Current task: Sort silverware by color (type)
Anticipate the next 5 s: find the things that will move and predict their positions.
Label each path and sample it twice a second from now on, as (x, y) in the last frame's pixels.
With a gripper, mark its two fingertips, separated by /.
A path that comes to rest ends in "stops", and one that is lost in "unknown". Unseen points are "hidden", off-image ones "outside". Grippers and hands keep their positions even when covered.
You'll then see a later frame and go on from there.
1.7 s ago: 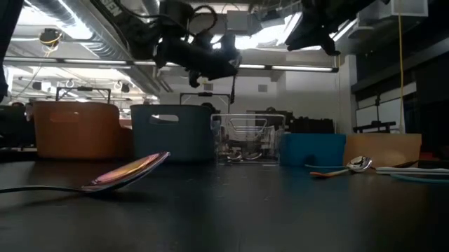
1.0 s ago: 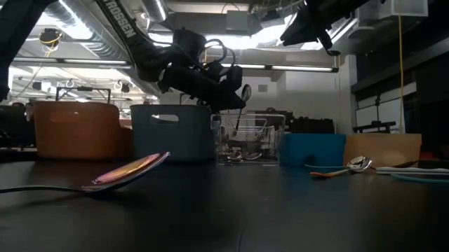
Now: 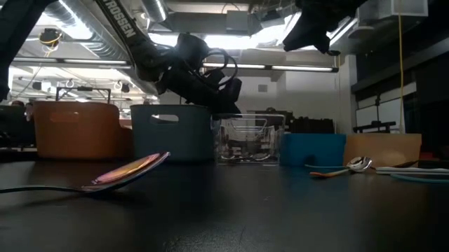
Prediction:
orange-handled spoon: (344, 169) (344, 169) (344, 169) (343, 169) (340, 169) (337, 169) (296, 132) (255, 95) (220, 64) (209, 55) (199, 47)
robot's left gripper: (237, 118)/(241, 116) (239, 77)/(242, 75) (238, 57)/(241, 54) (244, 52)/(247, 49) (244, 52)/(247, 49) (247, 48)/(250, 45) (228, 44)/(230, 40) (193, 49)/(195, 43) (190, 41)/(192, 33) (191, 45)/(194, 37) (192, 45)/(194, 38)
robot's right gripper: (284, 45)/(285, 49) (316, 67)/(314, 71) (332, 101)/(329, 104) (345, 157)/(339, 157) (348, 177)/(341, 176) (343, 177)/(342, 176) (338, 176)/(338, 176) (266, 117)/(266, 117) (220, 62)/(220, 62) (208, 48)/(208, 48) (205, 43)/(205, 43)

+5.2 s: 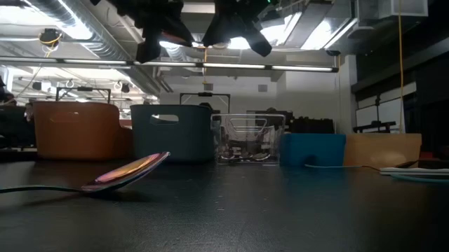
orange-handled spoon: (194, 43) (194, 46) (190, 59) (152, 90) hidden hidden hidden hidden hidden hidden hidden
robot's left gripper: (192, 45)/(193, 42) (193, 45)/(193, 45) (190, 60)/(190, 60) (152, 94)/(152, 93) (96, 127)/(96, 127) (82, 144)/(83, 144) (82, 144)/(83, 144) (78, 144)/(86, 145) (97, 128)/(105, 128) (134, 95)/(141, 93) (166, 73)/(172, 70)
robot's right gripper: (205, 44)/(205, 44) (205, 44)/(205, 43) (210, 40)/(208, 34) (254, 47)/(251, 44) (270, 57)/(268, 55) (267, 56)/(265, 55) (285, 66)/(283, 65) (308, 80)/(305, 79) (363, 109)/(359, 109) (422, 161)/(415, 162) (441, 185)/(435, 185)

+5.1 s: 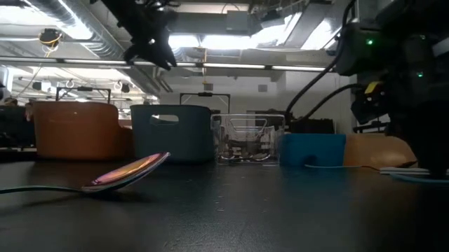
white-handled spoon: (429, 172) (429, 172) (401, 123) (372, 74) (359, 55) (363, 73) (358, 101) (345, 130) hidden hidden hidden
robot's left gripper: (170, 70)/(175, 66) (180, 56)/(184, 50) (163, 73)/(167, 65) stops
robot's right gripper: (439, 186)/(433, 186) (430, 186)/(429, 186) (379, 132)/(379, 132) (346, 66)/(346, 67) (340, 55)/(341, 55) (342, 66)/(343, 66) (338, 108)/(338, 108) (341, 134)/(341, 134) (345, 145)/(345, 145) (345, 145)/(345, 145) (345, 146)/(349, 146)

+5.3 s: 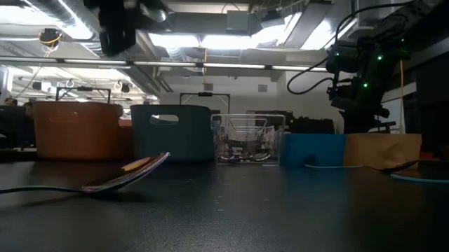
iridescent spoon with dark handle: (88, 181) (88, 181) (88, 181) (88, 181) (87, 181) (133, 138) (180, 96) (203, 81) (193, 105) hidden hidden
robot's left gripper: (164, 34)/(165, 18) outside outside (30, 160)/(42, 155) (16, 192)/(25, 191) (53, 186)/(54, 185) (171, 121)/(172, 121) (208, 64)/(208, 64) (198, 104)/(199, 103) (190, 132)/(191, 132) (188, 134)/(189, 134)
robot's right gripper: (344, 146)/(349, 146) (344, 145)/(349, 146) (342, 145)/(347, 145) (342, 145)/(347, 145) (342, 145)/(347, 145) (342, 145)/(347, 145) (343, 145)/(347, 145) (334, 130)/(340, 131) (308, 87)/(313, 92) (305, 72)/(309, 78) (301, 52)/(303, 60)

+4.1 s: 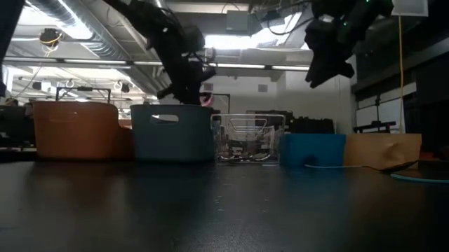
robot's left gripper: (198, 111)/(199, 110) (189, 134)/(190, 134) (188, 134)/(189, 134) (186, 134)/(191, 134) (188, 123)/(193, 122) (195, 65)/(199, 61) (202, 31)/(205, 25) outside outside outside (116, 16)/(110, 9)
robot's right gripper: (306, 84)/(310, 89) (306, 69)/(309, 75) (302, 51)/(304, 58) (305, 52)/(307, 59) (322, 86)/(323, 90) (343, 131)/(344, 133) (360, 162)/(360, 162) (357, 165)/(357, 165) (349, 156)/(349, 158) (357, 142)/(357, 143) (360, 159)/(361, 156)

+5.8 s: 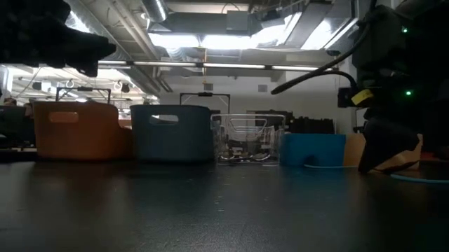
spoon with thin light-blue handle: (363, 167) (362, 167) (359, 167) (364, 165) (353, 122) (328, 72) (319, 85) (314, 96) (303, 109) (304, 128) hidden
robot's left gripper: (115, 46)/(108, 41) (115, 49)/(108, 44) (115, 50)/(108, 45) (115, 50)/(108, 44) (115, 50)/(108, 45) (118, 52)/(112, 48) (125, 57)/(121, 54) (117, 34)/(113, 30) (115, 34)/(112, 31) (115, 39)/(112, 36) (116, 45)/(112, 42)
robot's right gripper: (361, 180)/(362, 175) (362, 183)/(363, 179) (364, 183)/(364, 183) (364, 178)/(364, 178) (356, 140)/(356, 140) (323, 69)/(323, 69) (317, 89)/(317, 89) (312, 99)/(312, 99) (302, 111)/(302, 111) (309, 143)/(309, 143) (308, 145)/(309, 145)

